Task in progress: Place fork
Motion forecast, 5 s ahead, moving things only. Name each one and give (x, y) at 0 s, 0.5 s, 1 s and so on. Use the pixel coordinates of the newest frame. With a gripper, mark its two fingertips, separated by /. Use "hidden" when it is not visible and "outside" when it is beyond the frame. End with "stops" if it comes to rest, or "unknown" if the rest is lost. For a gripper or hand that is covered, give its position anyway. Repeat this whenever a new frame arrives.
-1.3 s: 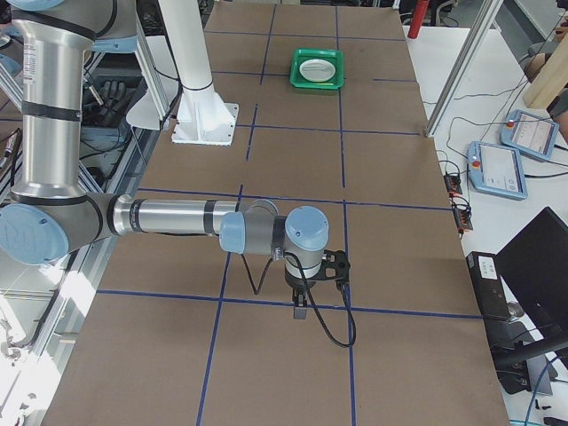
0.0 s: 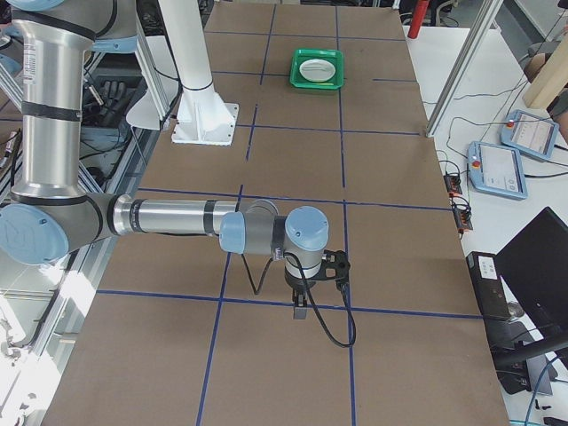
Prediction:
right gripper: outside (314, 36)/(314, 34) (315, 49)/(315, 46) (315, 64)/(315, 61) (314, 71)/(314, 67) (315, 72)/(315, 68) (315, 72)/(315, 69) (315, 71)/(315, 69) (315, 71)/(315, 69) (315, 70)/(315, 68) (314, 65)/(314, 63)

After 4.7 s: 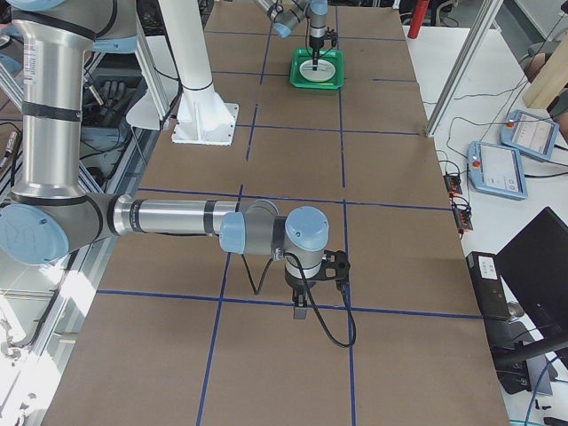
pale plastic fork: (317, 68) (315, 61) (313, 53) (315, 54) stops
right gripper: (315, 70)/(315, 68) (313, 62)/(313, 60) (312, 54)/(312, 52) (314, 55)/(314, 53) (316, 56)/(316, 54) (319, 53)/(319, 51) (322, 48)/(322, 45) (325, 42)/(325, 39) outside outside outside

